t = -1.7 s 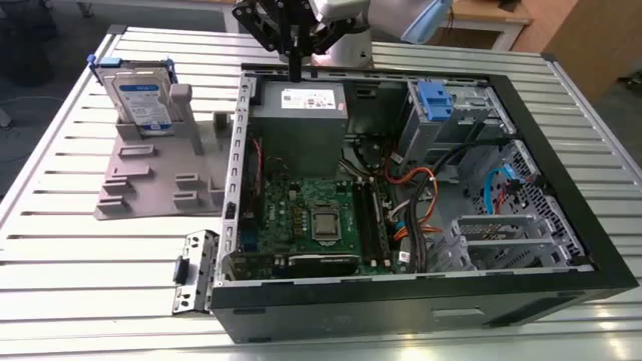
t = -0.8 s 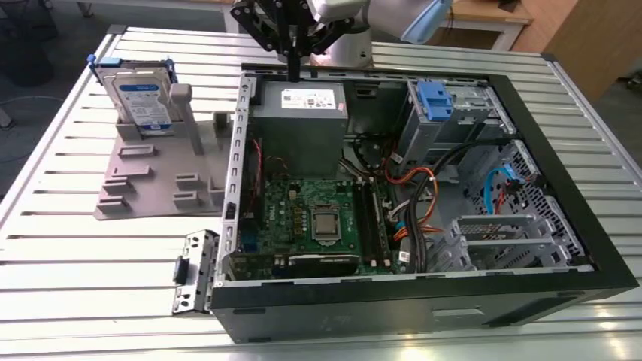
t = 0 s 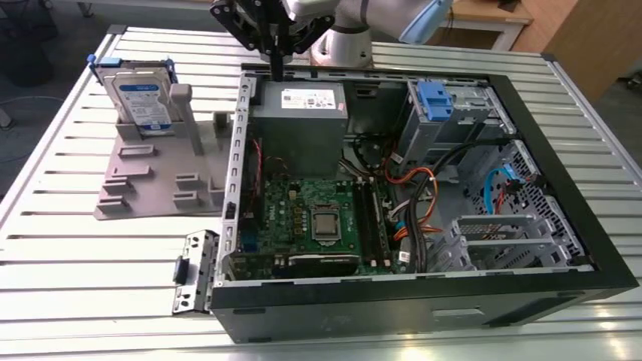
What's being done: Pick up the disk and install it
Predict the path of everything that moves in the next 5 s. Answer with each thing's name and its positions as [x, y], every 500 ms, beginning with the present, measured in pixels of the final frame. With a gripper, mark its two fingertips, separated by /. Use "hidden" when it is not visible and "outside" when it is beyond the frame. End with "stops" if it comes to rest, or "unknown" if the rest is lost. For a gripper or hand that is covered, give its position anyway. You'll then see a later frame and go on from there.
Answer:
gripper: [278, 77]/[278, 77] [270, 76]/[270, 76] [265, 76]/[265, 76] [262, 76]/[262, 76] [261, 76]/[260, 76] [259, 76]/[258, 76] [257, 76]/[257, 76] [256, 76]/[256, 76] [254, 76]/[254, 76] stops

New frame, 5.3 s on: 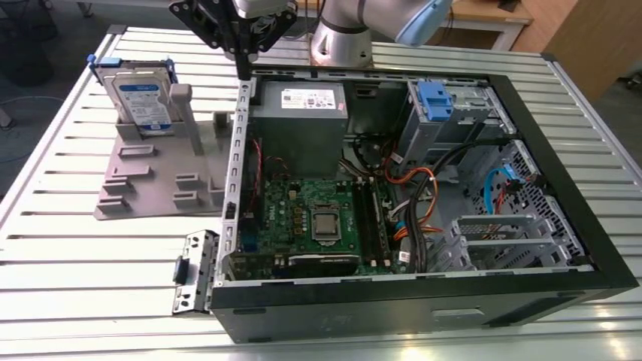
gripper: [248, 75]/[248, 75] [245, 75]/[244, 75] [242, 75]/[242, 75] [240, 75]/[240, 75] [238, 75]/[238, 75] [236, 75]/[236, 75] [234, 75]/[234, 75] [229, 75]/[229, 75] [224, 75]/[224, 75] [221, 75]/[221, 75] [218, 74]/[217, 74]

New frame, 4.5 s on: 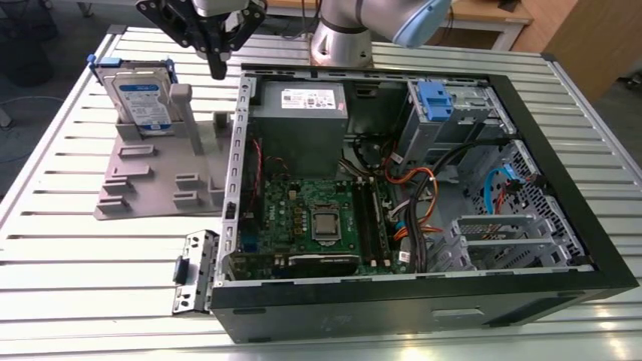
gripper: [221, 75]/[221, 75] [218, 74]/[217, 74] [213, 74]/[213, 74] [209, 74]/[209, 74] [205, 74]/[205, 74] [198, 74]/[198, 74] [195, 74]/[194, 74] [192, 74]/[192, 74] [190, 74]/[190, 74] stops

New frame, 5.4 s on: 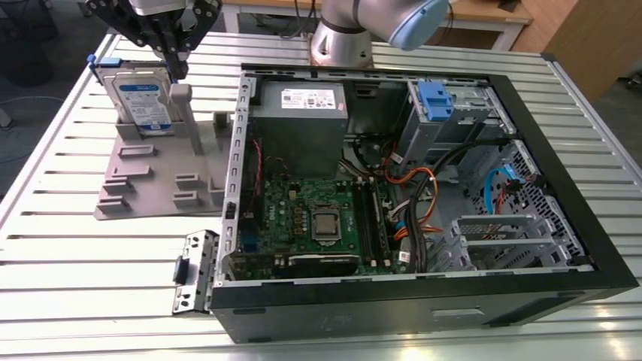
gripper: [182, 74]/[182, 74] [178, 74]/[178, 74] [175, 74]/[174, 74] [171, 74]/[171, 74] [167, 74]/[167, 74] [163, 74]/[163, 74] [157, 74]/[157, 74] [152, 74]/[152, 74] [148, 75]/[147, 75] [143, 76]/[143, 76] [139, 77]/[139, 77]

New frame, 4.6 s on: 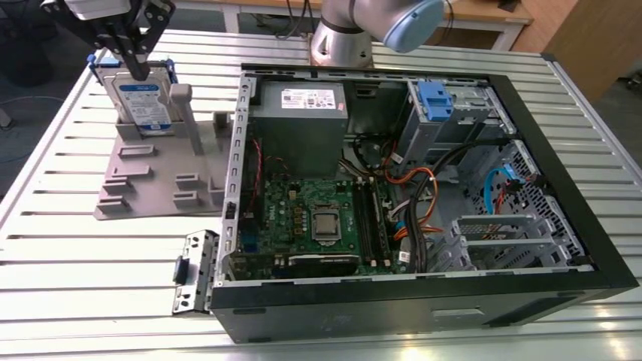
gripper: [143, 76]/[142, 76] [138, 77]/[138, 77] [134, 78]/[133, 78] [129, 78]/[129, 78] [124, 79]/[124, 78] [119, 79]/[119, 79] [114, 79]/[114, 79] [110, 80]/[109, 80] [105, 80]/[105, 80] [101, 80]/[101, 80] [95, 79]/[95, 79]

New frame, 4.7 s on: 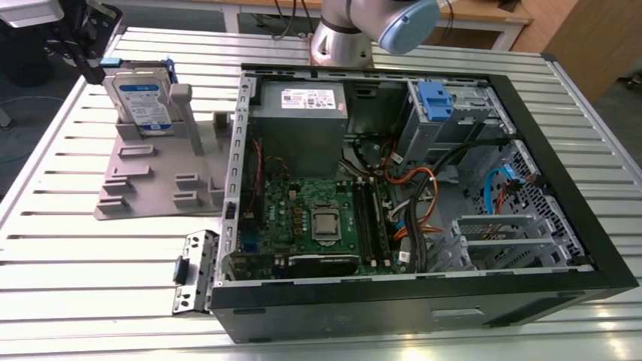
gripper: [98, 80]/[98, 80] [94, 78]/[93, 78] [94, 73]/[94, 73] [98, 73]/[98, 72] [106, 75]/[106, 75] [114, 75]/[114, 75] stops

